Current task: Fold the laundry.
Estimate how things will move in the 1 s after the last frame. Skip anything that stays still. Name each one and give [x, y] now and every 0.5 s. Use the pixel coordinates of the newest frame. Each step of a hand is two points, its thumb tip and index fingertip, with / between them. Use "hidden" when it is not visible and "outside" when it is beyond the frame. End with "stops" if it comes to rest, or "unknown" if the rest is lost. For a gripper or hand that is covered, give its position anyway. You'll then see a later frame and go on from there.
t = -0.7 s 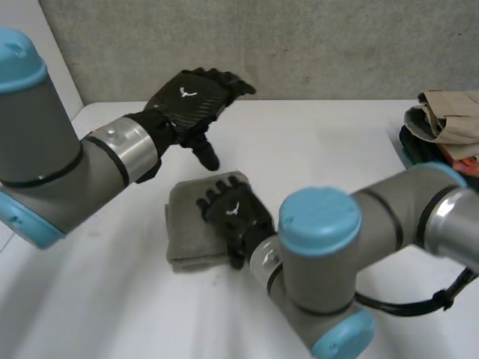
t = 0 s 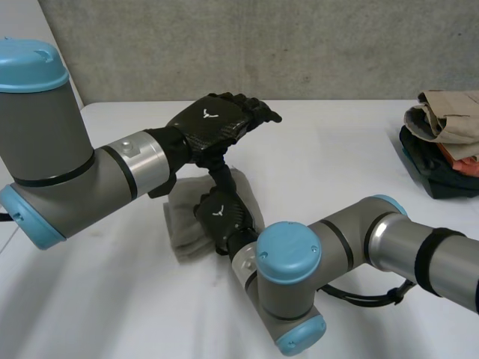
folded gray cloth: [213, 214] [262, 163] [422, 70]
left black-gloved robot hand: [231, 191]/[279, 120] [227, 173]/[275, 97] [232, 160]/[279, 78]
right black-gloved robot hand: [218, 248]/[197, 209] [271, 158]/[257, 120] outside

